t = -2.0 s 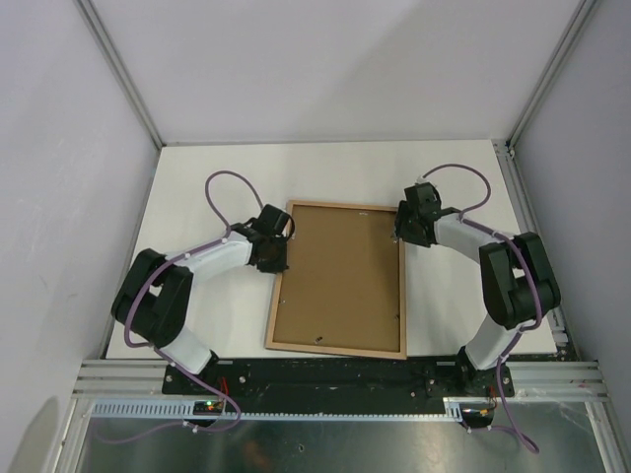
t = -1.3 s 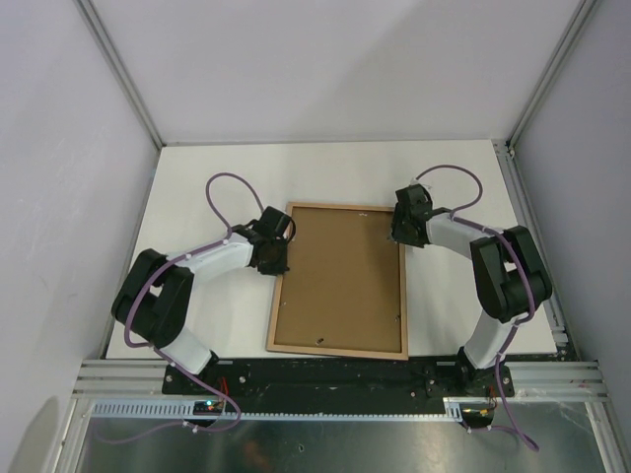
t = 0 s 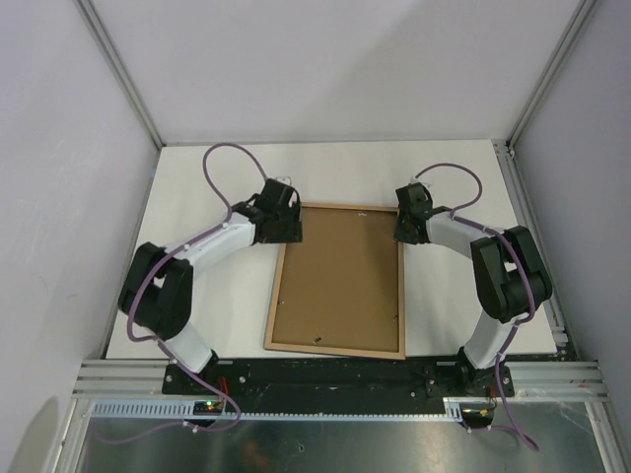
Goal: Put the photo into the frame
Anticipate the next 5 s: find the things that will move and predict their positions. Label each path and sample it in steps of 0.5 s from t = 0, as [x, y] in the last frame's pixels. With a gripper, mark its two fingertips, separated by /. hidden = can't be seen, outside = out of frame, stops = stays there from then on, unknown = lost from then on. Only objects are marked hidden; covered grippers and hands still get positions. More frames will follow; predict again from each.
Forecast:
picture frame with photo: [339, 279] [339, 279] [339, 279] [338, 278] [337, 275] [335, 272] [335, 272] [335, 272] [335, 272] [334, 270] [330, 265]
robot's left gripper: [278, 239]/[298, 238] [275, 232]/[294, 233] [281, 233]/[293, 234] [283, 233]/[289, 234] [283, 231]/[289, 232] [285, 224]/[289, 225] [284, 224]/[290, 225] [281, 224]/[291, 225] [285, 224]/[290, 225] [286, 220]/[291, 221] [275, 206]/[293, 208]
robot's right gripper: [402, 239]/[403, 239] [402, 238]/[403, 239] [402, 238]/[403, 239] [402, 238]/[403, 238] [401, 238]/[402, 239] [401, 238]/[402, 238] [401, 238]/[402, 238] [401, 238]/[402, 238] [401, 238]/[402, 238] [399, 238]/[404, 239] [399, 231]/[416, 236]

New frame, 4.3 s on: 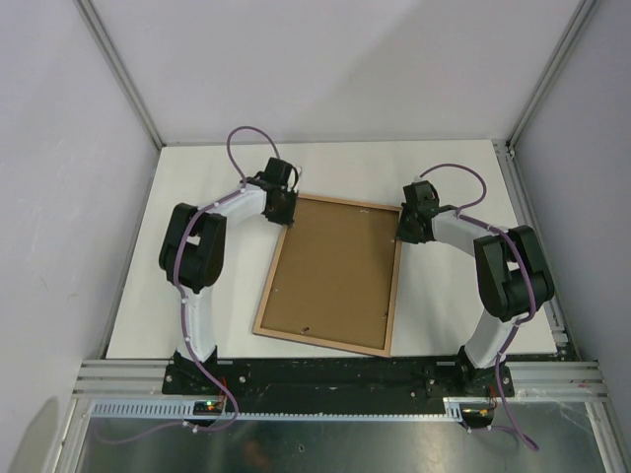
picture frame with photo: [335, 272] [331, 266] [330, 265] [330, 265] [330, 265] [330, 265] [333, 264] [336, 262] [339, 260] [339, 266] [332, 270]
robot's left gripper: [285, 224]/[290, 225] [280, 210]/[295, 213] [249, 210]/[271, 204] [239, 295]/[256, 278] [249, 316]/[263, 298] [253, 319]/[263, 305] [253, 320]/[259, 312] [253, 290]/[253, 290] [249, 254]/[249, 254] [256, 238]/[256, 238] [253, 233]/[253, 233]
robot's right gripper: [401, 238]/[402, 238] [399, 234]/[415, 239] [400, 225]/[418, 231] [395, 219]/[414, 225] [395, 220]/[413, 225] [395, 220]/[413, 226] [395, 220]/[413, 226] [400, 221]/[418, 227] [402, 232]/[424, 237] [405, 241]/[428, 246] [402, 264]/[426, 267]

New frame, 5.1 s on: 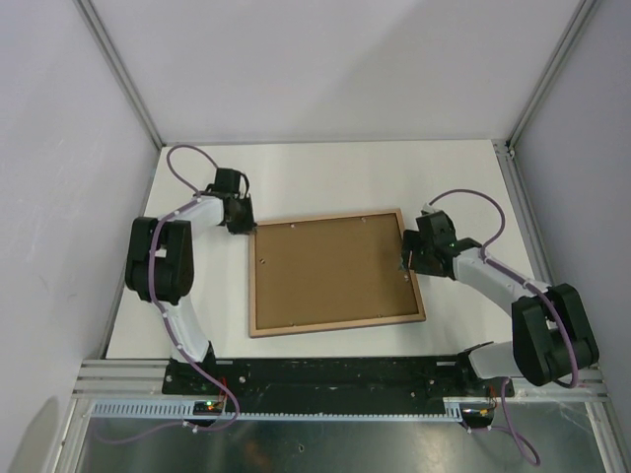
robot's left gripper: [253, 232]/[253, 232] [253, 231]/[253, 231] [253, 231]/[253, 231] [253, 230]/[253, 230] [252, 229]/[252, 229] [252, 229]/[252, 229] [246, 227]/[259, 224] [238, 238]/[256, 233] [243, 259]/[262, 250] [248, 260]/[257, 255] [251, 256]/[251, 256]
robot's right gripper: [402, 266]/[426, 270] [401, 274]/[418, 276] [403, 274]/[416, 276] [404, 276]/[417, 277] [408, 276]/[413, 277] [408, 276]/[414, 276] [409, 271]/[414, 272] [409, 270]/[414, 271] stops

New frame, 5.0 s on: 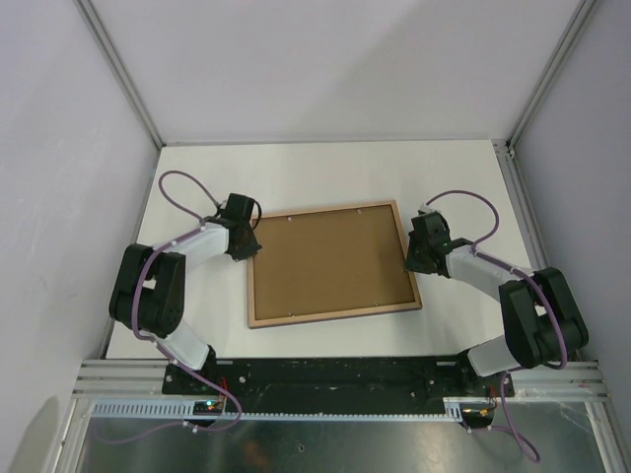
picture frame with photo: [328, 263] [328, 261] [329, 258] [332, 254] [334, 247] [337, 243] [342, 243] [337, 236] [331, 230] [334, 232] [343, 241]
robot's left gripper: [251, 256]/[251, 256] [251, 254]/[251, 254] [252, 254]/[252, 254] [255, 260]/[255, 260] [259, 267]/[259, 267] [272, 278]/[272, 278] [278, 289]/[291, 280] [267, 214]/[290, 209] [256, 225]/[276, 224] [262, 228]/[275, 227] [272, 249]/[282, 247]
robot's right gripper: [408, 266]/[413, 267] [408, 265]/[413, 266] [407, 258]/[411, 259] [398, 241]/[416, 244] [412, 238]/[428, 242] [403, 266]/[409, 268] [405, 259]/[411, 262] [397, 238]/[413, 244] [395, 242]/[414, 248] [388, 243]/[409, 248] [386, 251]/[407, 256]

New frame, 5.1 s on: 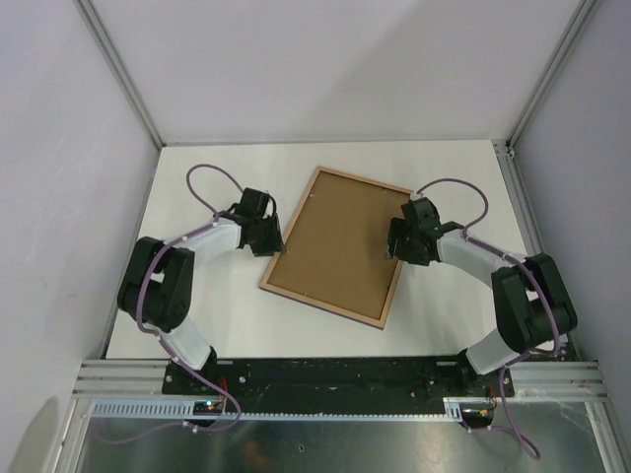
picture frame with photo: [345, 243] [347, 244] [347, 244] [347, 244] [346, 245] [344, 246] [339, 248] [335, 254] [334, 257] [333, 255] [338, 243]
robot's left gripper: [275, 253]/[285, 251] [276, 256]/[285, 253] [277, 256]/[285, 253] [276, 256]/[286, 253] [280, 250]/[298, 248] [361, 283]/[386, 293] [364, 303]/[392, 319] [365, 314]/[390, 334] [360, 306]/[377, 323] [362, 307]/[366, 311] [363, 301]/[367, 304]
robot's right gripper: [387, 256]/[409, 260] [400, 251]/[422, 258] [397, 249]/[418, 256] [399, 257]/[412, 260] [404, 256]/[404, 256] [402, 255]/[402, 255] [398, 261]/[398, 261] [392, 265]/[392, 265] [393, 266]/[393, 266] [392, 263]/[392, 263] [392, 214]/[414, 225]

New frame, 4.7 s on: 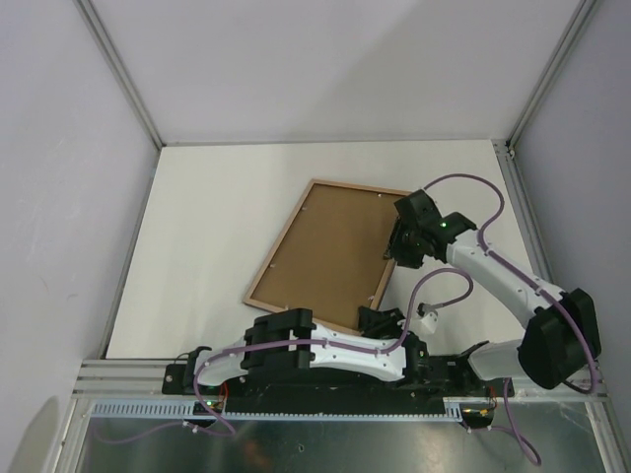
picture frame with photo: [333, 253] [341, 238] [332, 212] [319, 191] [296, 191] [321, 211] [341, 231] [343, 235] [343, 235] [345, 235] [349, 237]
robot's left gripper: [363, 307]/[367, 311] [367, 285]/[372, 289] [364, 229]/[371, 232] [297, 195]/[305, 194] [258, 209]/[263, 207] [279, 241]/[282, 239] [281, 278]/[292, 270] [266, 259]/[270, 256] [269, 236]/[269, 236] [281, 226]/[281, 226] [296, 212]/[296, 212]
robot's right gripper: [385, 257]/[397, 262] [416, 194]/[439, 207] [434, 191]/[457, 204] [423, 203]/[445, 214] [413, 217]/[434, 228] [403, 230]/[424, 240] [401, 241]/[421, 250] [412, 254]/[417, 256] [422, 277]/[422, 277] [408, 288]/[408, 288] [379, 308]/[379, 308]

